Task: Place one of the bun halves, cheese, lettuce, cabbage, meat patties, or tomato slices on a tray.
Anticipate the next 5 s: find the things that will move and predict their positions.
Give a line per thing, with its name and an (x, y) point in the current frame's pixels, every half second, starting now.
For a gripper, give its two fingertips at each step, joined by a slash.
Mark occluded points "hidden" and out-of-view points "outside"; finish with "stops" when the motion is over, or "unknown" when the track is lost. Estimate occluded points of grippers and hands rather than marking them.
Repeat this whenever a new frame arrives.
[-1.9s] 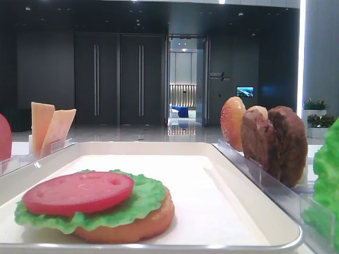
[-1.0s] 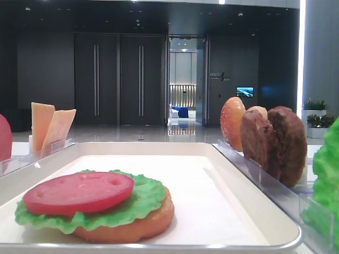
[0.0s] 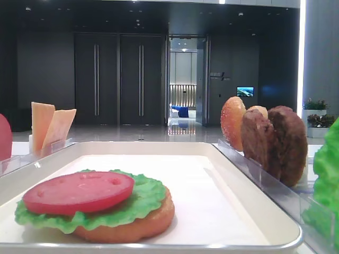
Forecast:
robot's right gripper: outside outside outside (289, 6)/(331, 12) (254, 41)/(296, 45) (242, 61)/(286, 64) (216, 94)/(257, 97) (223, 98)/(262, 98) (221, 97)/(260, 98) (221, 97)/(259, 98) (221, 116)/(260, 115)

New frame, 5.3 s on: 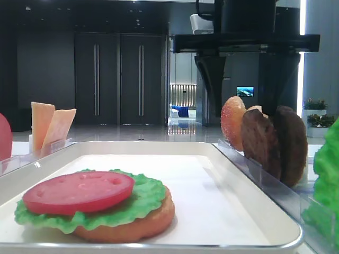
brown meat patty: (261, 145) (261, 145) (261, 145) (262, 145) (264, 144) (263, 130) (244, 105) (208, 96) (172, 86) (135, 79) (89, 90)
robot's right gripper: (222, 118)/(261, 117) (226, 129)/(265, 127) (228, 128)/(257, 126) (246, 128)/(260, 126) (253, 127)/(264, 126) (251, 108)/(262, 107) (238, 74)/(249, 74) (196, 54)/(208, 59) (153, 49)/(164, 57) (140, 45)/(152, 54) (81, 47)/(93, 59)

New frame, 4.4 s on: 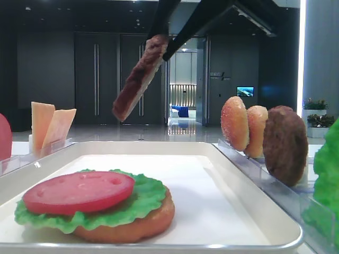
brown meat patty: (140, 78) (94, 88) (59, 103) (58, 130) (57, 138) (61, 143) (67, 150) (68, 151) (72, 154) (77, 160) (85, 169)
robot's right gripper: (144, 45)/(156, 54) (87, 50)/(99, 61) (77, 72)/(90, 84) (74, 91)/(86, 102) (70, 100)/(83, 111) (77, 112)/(90, 122) (82, 115)/(95, 125) (84, 116)/(96, 127) (81, 112)/(105, 131) (84, 111)/(116, 135) (95, 114)/(136, 144)

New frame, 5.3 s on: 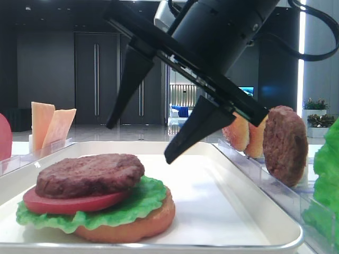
robot's right gripper: (114, 132)/(158, 158) (121, 120)/(165, 142) (157, 87)/(200, 101) (184, 53)/(224, 62) (219, 51)/(255, 59) (324, 39)/outside outside outside outside outside outside

